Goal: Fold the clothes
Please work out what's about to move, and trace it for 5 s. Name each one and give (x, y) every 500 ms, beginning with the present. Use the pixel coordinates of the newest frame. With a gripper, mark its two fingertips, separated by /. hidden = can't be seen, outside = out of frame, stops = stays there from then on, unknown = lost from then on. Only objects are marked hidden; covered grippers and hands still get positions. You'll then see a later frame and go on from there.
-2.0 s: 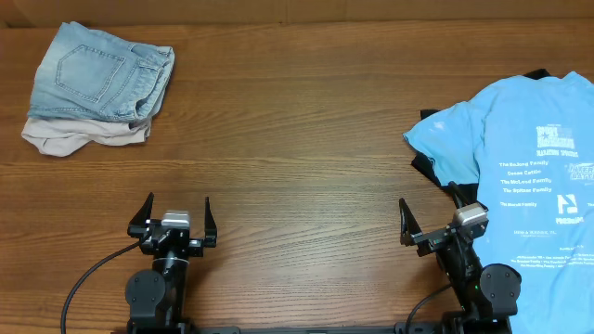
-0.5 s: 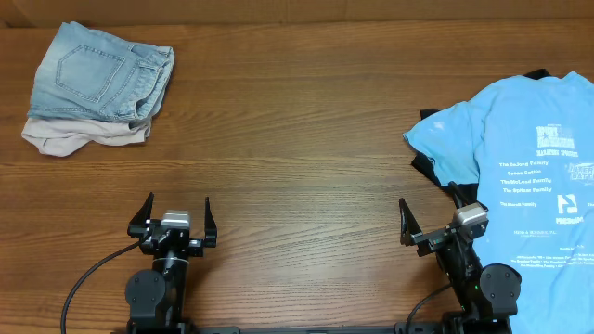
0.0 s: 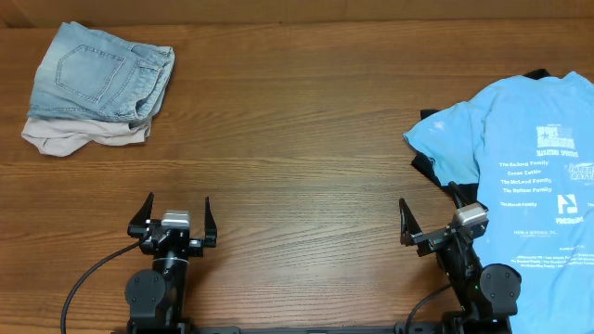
robot's left gripper: (154, 195)/(206, 199) (154, 194)/(206, 199) (141, 178)/(201, 185) (151, 124)/(210, 138) (185, 111)/(233, 125) (190, 115)/(237, 129) (194, 126)/(240, 137) stops
robot's right gripper: (401, 202)/(448, 184) (402, 201)/(449, 184) (413, 198)/(460, 176) (404, 151)/(446, 148) (394, 110)/(431, 119) (408, 117)/(432, 124) (411, 133)/(423, 137) (432, 125)/(432, 125) (440, 114)/(451, 119) (400, 119)/(430, 127) (402, 129)/(419, 134)

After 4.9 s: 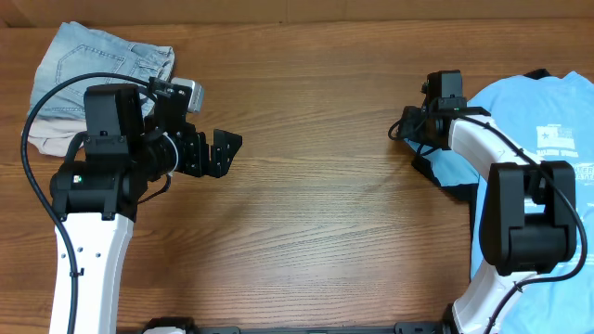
light blue printed T-shirt: (531, 190) (531, 190) (546, 195) (511, 194) (464, 190) (308, 210) (246, 218) stops
robot's left gripper: (195, 131)/(240, 141) (196, 131)/(240, 140) (186, 125)/(232, 132) (161, 108)/(211, 111) (83, 95)/(138, 83) (60, 76)/(119, 65) (166, 84)/(211, 84) (169, 93)/(213, 96) (176, 109)/(210, 110) stops
robot's right gripper: (401, 126)/(420, 132) (414, 136)/(414, 136) (525, 68)/(525, 68) (519, 66)/(520, 66) (257, 107)/(261, 104) (216, 163)/(246, 134) (358, 83)/(399, 84) (392, 147)/(415, 155) (386, 161)/(405, 168) (384, 162)/(395, 166) (387, 94)/(390, 95)

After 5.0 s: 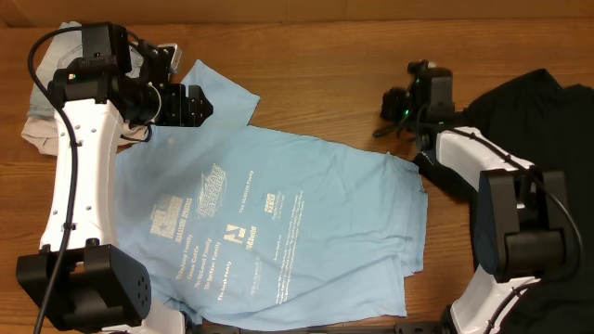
light blue printed T-shirt: (246, 218) (246, 218) (246, 218) (244, 216) (281, 167) (291, 161) (291, 161) (291, 161) (288, 158) (279, 155) (275, 154)
robot's left gripper: (177, 110)/(212, 110) (176, 111)/(213, 111) (176, 112)/(213, 111) (176, 112)/(213, 111) (175, 109)/(213, 109) (174, 114)/(214, 113) (183, 135)/(201, 134) (200, 157)/(208, 156) (202, 150)/(202, 150) (159, 148)/(159, 148) (150, 134)/(150, 134)
robot's right gripper: (387, 94)/(390, 95) (390, 145)/(411, 152) (389, 158)/(400, 162) (380, 143)/(380, 143) (440, 39)/(443, 41) (425, 95)/(447, 107) (419, 170)/(438, 181) (426, 182)/(447, 195) (428, 182)/(449, 196) (418, 191)/(429, 198) (441, 205)/(441, 205)

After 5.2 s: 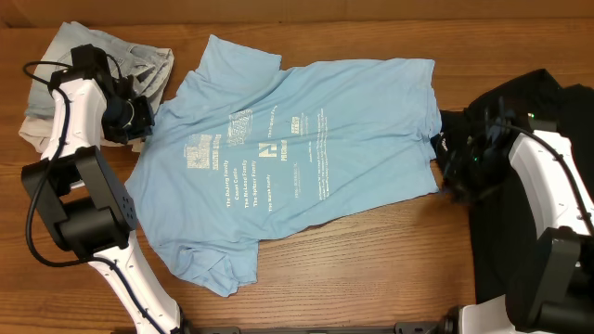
light blue printed T-shirt: (275, 154) (275, 154) (275, 154) (277, 155) (280, 156) (286, 161) stops
robot's left gripper: (151, 132)/(151, 132) (164, 124)/(184, 114) (160, 79)/(200, 80) (164, 93)/(204, 92) (161, 94)/(201, 93) (155, 97)/(198, 97) (129, 125)/(153, 117) (152, 168)/(153, 168) (147, 201)/(168, 189) (122, 218)/(143, 199) (138, 216)/(151, 206)
robot's right gripper: (438, 190)/(451, 198) (425, 192)/(439, 203) (426, 185)/(437, 193) (431, 197)/(431, 197) (478, 194)/(478, 194) (476, 184)/(496, 196) (436, 188)/(442, 191) (425, 229)/(425, 230) (428, 232)/(433, 238) (429, 210)/(440, 221) (429, 207)/(440, 218)

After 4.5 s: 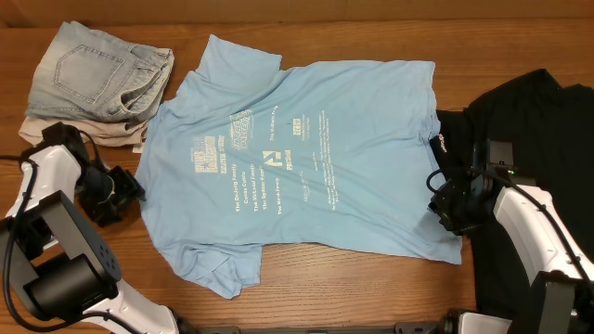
light blue printed T-shirt: (290, 164) (290, 164) (290, 164) (279, 168) (270, 171) (269, 165) (266, 157) (264, 143) (261, 151) (257, 173) (272, 172)
robot's left gripper: (122, 218)/(143, 199) (138, 216)/(151, 206) (143, 210)/(143, 210) (105, 211)/(105, 211) (105, 211)/(105, 211) (105, 210)/(105, 210) (91, 191)/(91, 191) (81, 156)/(81, 156) (34, 112)/(34, 111) outside outside
robot's right gripper: (429, 210)/(440, 221) (429, 207)/(440, 218) (429, 205)/(441, 216) (422, 190)/(442, 205) (415, 191)/(432, 202) (412, 201)/(414, 203) (429, 184)/(430, 184) (437, 165)/(437, 166) (488, 102)/(488, 102) (526, 126)/(526, 126) (535, 123)/(536, 123)

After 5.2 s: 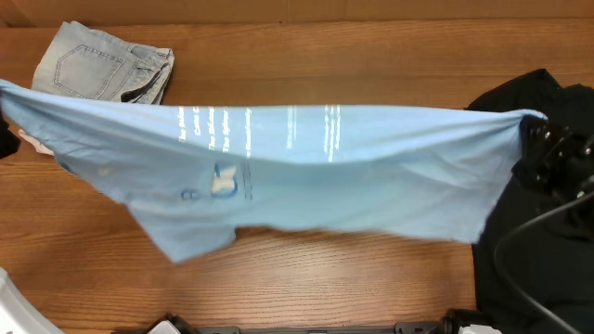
light blue printed T-shirt: (283, 165) (280, 172) (300, 150) (316, 131) (317, 128) (317, 128) (315, 130) (298, 138) (296, 139) (296, 139) (296, 145)
robot's left gripper: outside outside (130, 28)/(130, 28) (166, 39)/(195, 36) (155, 102)/(201, 98) (170, 170)/(209, 165) (192, 184)/(207, 181) (163, 185)/(163, 185) (167, 183)/(167, 183) (167, 189)/(167, 189) (151, 193)/(152, 193)
robot's right gripper: (526, 122)/(526, 122) (530, 161)/(530, 161) (489, 74)/(490, 74) (442, 65)/(462, 76) (454, 129)/(486, 151) (437, 193)/(454, 203) (433, 189)/(456, 203) (428, 190)/(450, 206) (421, 204)/(445, 221) (436, 222)/(436, 222) (467, 199)/(467, 199)

